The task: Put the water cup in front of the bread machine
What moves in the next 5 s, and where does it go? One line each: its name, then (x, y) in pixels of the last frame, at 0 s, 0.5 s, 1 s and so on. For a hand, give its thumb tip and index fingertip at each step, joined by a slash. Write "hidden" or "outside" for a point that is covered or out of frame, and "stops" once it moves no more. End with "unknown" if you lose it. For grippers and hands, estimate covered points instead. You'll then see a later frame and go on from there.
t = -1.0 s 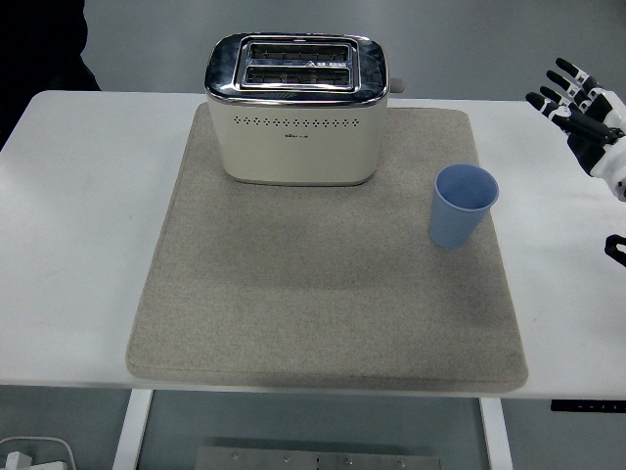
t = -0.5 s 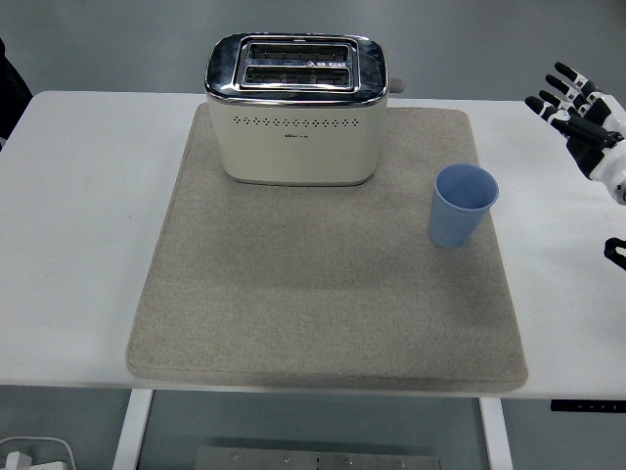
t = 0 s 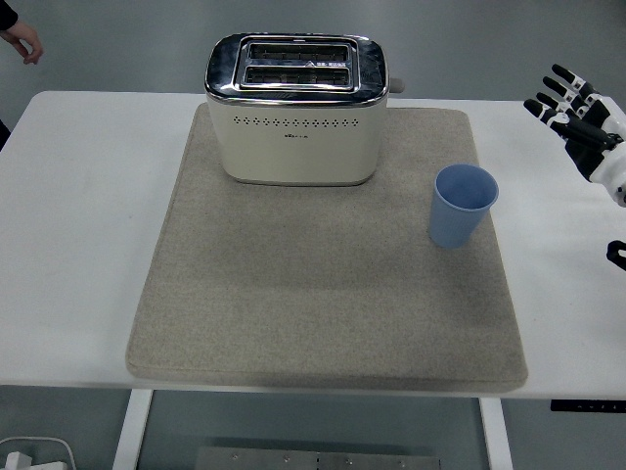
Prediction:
blue plastic cup: (462, 205) (462, 205) (462, 205) (462, 205) (462, 205) (462, 205) (462, 205) (462, 204) (458, 204) (453, 202) (444, 193)
black and white robot hand: (525, 103)/(554, 67) (519, 135)/(543, 91) (515, 182)/(528, 118) (506, 217)/(516, 150) (497, 231)/(508, 164) (477, 241)/(485, 175) (459, 234)/(469, 170) (446, 228)/(457, 167) (440, 226)/(454, 177) (435, 223)/(449, 179) (426, 212)/(440, 171)

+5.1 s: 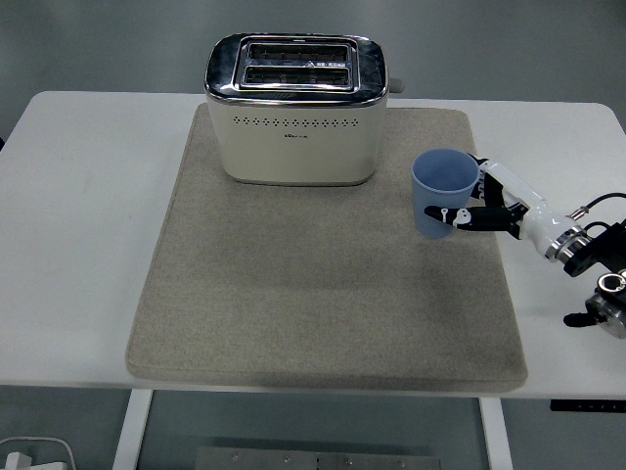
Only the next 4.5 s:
blue plastic cup: (442, 192) (378, 173) (305, 196) (285, 194) (282, 196) (285, 200) (286, 200) (295, 197) stops
black and white robot hand: (424, 211)/(439, 169) (361, 191)/(378, 146) (289, 217)/(301, 169) (269, 215)/(280, 169) (267, 217)/(277, 171) (269, 222)/(278, 169) (274, 222)/(280, 149) (309, 208)/(314, 136) (402, 182)/(412, 111) (483, 157)/(504, 99)

